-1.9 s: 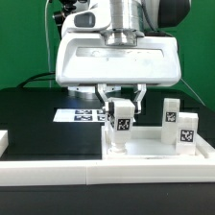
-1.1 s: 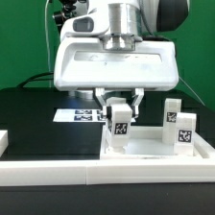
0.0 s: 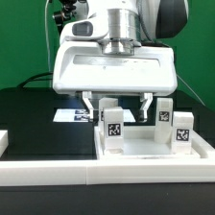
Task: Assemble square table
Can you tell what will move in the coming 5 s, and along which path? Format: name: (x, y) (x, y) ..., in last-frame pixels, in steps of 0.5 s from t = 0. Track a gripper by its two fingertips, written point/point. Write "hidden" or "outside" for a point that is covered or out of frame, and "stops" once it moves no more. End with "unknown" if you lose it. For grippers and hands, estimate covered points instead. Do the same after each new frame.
white table leg with tags: (114, 131) (114, 131) (114, 131) (114, 132) (114, 132) (115, 131) (118, 131) (121, 132) (122, 132) (123, 133) (123, 133)
gripper: (97, 122)/(136, 122) (95, 118)/(135, 118) (102, 115)/(141, 112) (101, 120)/(140, 113) (98, 123)/(137, 117) (107, 122)/(124, 119) (107, 121)/(125, 119) (110, 122)/(128, 121) (111, 121)/(123, 122) (113, 120)/(120, 122) (111, 120)/(128, 124)

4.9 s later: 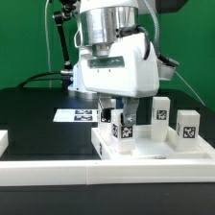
white square tabletop with attached legs: (149, 141) (149, 141) (149, 141) (149, 141) (149, 141) (150, 141) (150, 141) (156, 142) (159, 143) stops
gripper: (110, 120)/(125, 124) (108, 121)/(140, 123) (104, 122)/(143, 122) (102, 123)/(143, 120) (101, 124)/(141, 119) (112, 123)/(130, 121) (111, 122)/(129, 122) (115, 122)/(128, 122) (123, 121)/(130, 123) (124, 122)/(130, 124) (117, 122)/(140, 124)

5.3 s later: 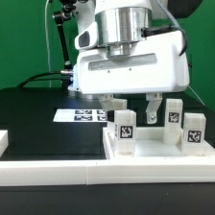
white table leg with tags: (125, 134) (125, 134) (125, 134) (125, 134) (124, 134) (123, 135) (122, 135) (123, 134) (122, 133) (119, 133) (119, 134)
gripper: (114, 121)/(146, 122) (108, 123)/(147, 122) (103, 124)/(144, 122) (107, 124)/(139, 122) (114, 123)/(132, 123) (115, 124)/(132, 125) (116, 124)/(127, 125) (120, 122)/(126, 124) (124, 122)/(126, 124) (123, 120)/(133, 125) (112, 121)/(140, 124)

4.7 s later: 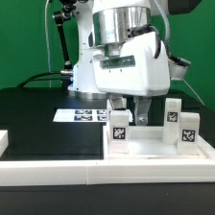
white table leg with tags: (119, 133) (119, 134) (119, 134) (119, 134) (120, 134) (122, 134) (123, 134) (124, 135) stops
gripper: (121, 120)/(139, 124) (111, 121)/(142, 123) (104, 123)/(143, 123) (100, 124)/(141, 123) (111, 124)/(129, 123) (112, 124)/(130, 124) (112, 123)/(125, 124) (116, 121)/(122, 124) (120, 122)/(121, 125) (123, 122)/(119, 125) (126, 122)/(118, 126)

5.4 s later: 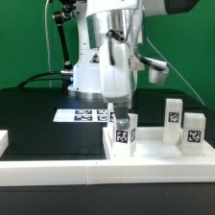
white table leg with tags: (125, 136) (125, 136) (125, 136) (125, 136) (124, 136) (122, 135) (123, 135) (124, 134) (124, 134) (121, 135) (119, 135)
gripper: (126, 120)/(124, 128) (118, 121)/(131, 127) (111, 122)/(141, 126) (105, 123)/(143, 125) (113, 124)/(132, 124) (115, 123)/(130, 125) (117, 122)/(126, 125) (122, 121)/(126, 124) (129, 122)/(125, 125) (126, 122)/(120, 125) (126, 121)/(117, 126)

